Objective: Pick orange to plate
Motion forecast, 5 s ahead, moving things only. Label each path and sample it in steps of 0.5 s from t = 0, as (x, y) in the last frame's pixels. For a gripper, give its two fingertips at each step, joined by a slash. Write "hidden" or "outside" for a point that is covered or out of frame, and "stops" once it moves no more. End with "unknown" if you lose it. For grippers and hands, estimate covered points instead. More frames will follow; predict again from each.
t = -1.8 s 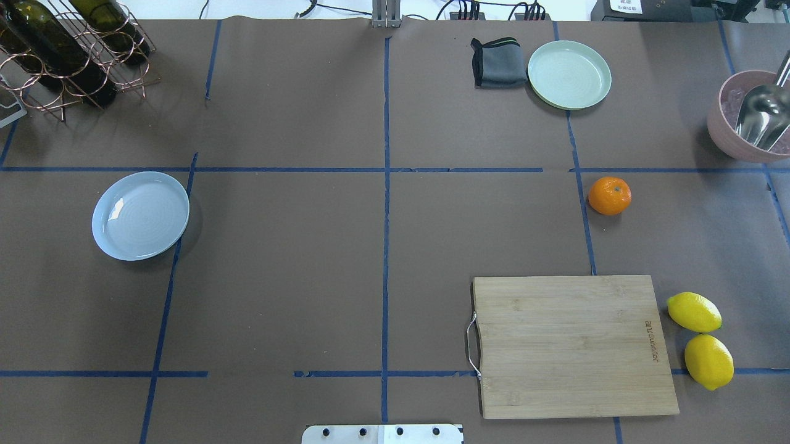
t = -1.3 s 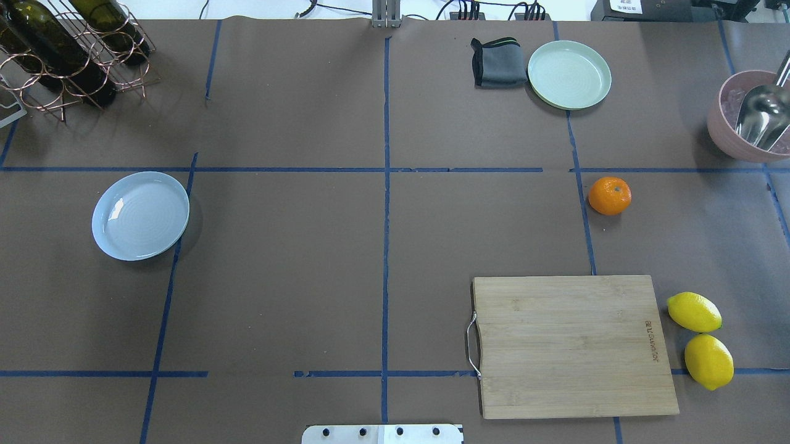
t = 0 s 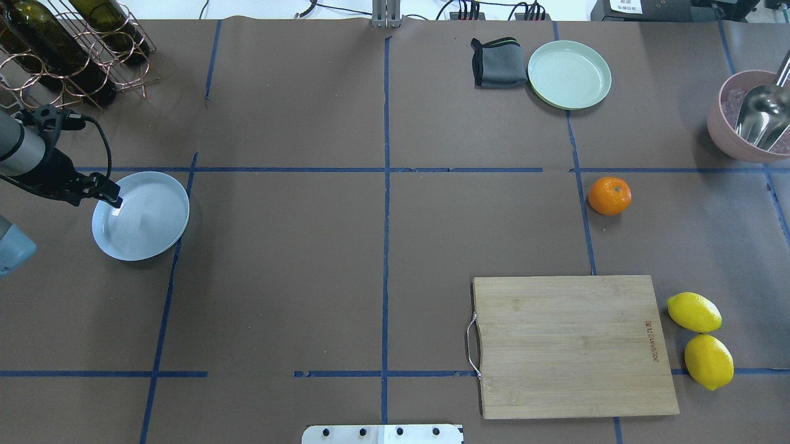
light blue plate: (141, 216) (141, 216) (142, 216) (175, 207) (274, 195) (329, 206) (373, 221) (396, 229) stops
robot's left gripper: (79, 203)/(118, 206) (83, 210)/(114, 212) (101, 211)/(105, 212) (124, 203)/(124, 203) (220, 184)/(221, 184) (325, 219)/(326, 219) (347, 231)/(349, 230) (333, 227)/(356, 224) (318, 219)/(356, 212) stops
robot's right gripper: outside outside outside outside outside outside outside (728, 185)/(770, 181) (637, 179)/(683, 179) (599, 179)/(644, 179) (587, 186)/(629, 186)

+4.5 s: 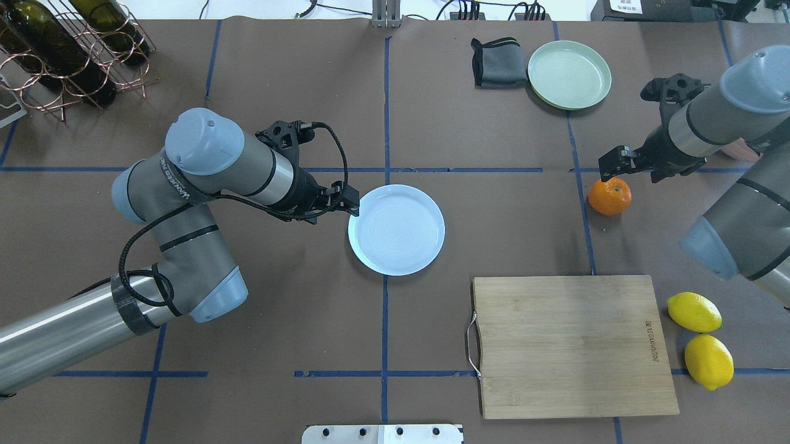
orange: (609, 196) (609, 196) (609, 196) (609, 197) (603, 197) (508, 195) (431, 207) (410, 217) (400, 224) stops
robot's left gripper: (316, 218)/(355, 212) (315, 216)/(355, 209) (315, 215)/(356, 208) (283, 207)/(324, 200) (228, 196)/(269, 193) (163, 186)/(204, 191) (137, 178)/(178, 186) (136, 178)/(177, 186) (137, 177)/(177, 185) (136, 177)/(177, 185) (109, 168)/(148, 181)
robot's right gripper: (601, 179)/(647, 179) (587, 185)/(630, 185) (586, 192)/(627, 191) (585, 194)/(625, 195) (575, 193)/(608, 195) (490, 181)/(524, 190) (403, 202)/(438, 213) (383, 216)/(417, 225) (380, 220)/(414, 229) (376, 218)/(417, 229) (410, 195)/(457, 210)

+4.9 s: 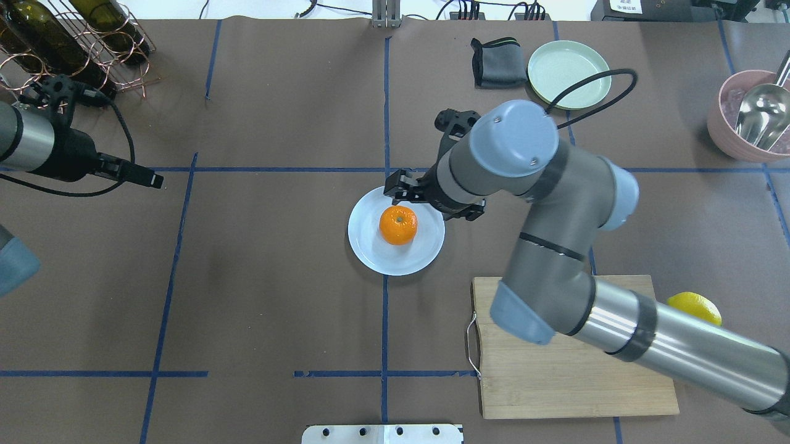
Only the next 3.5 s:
robot's left gripper: (120, 172)/(159, 182) (46, 144)/(83, 164) outside outside outside outside outside outside
robot's right gripper: (394, 202)/(440, 216) (537, 167)/(585, 179) (701, 163)/(748, 160) outside outside outside outside outside

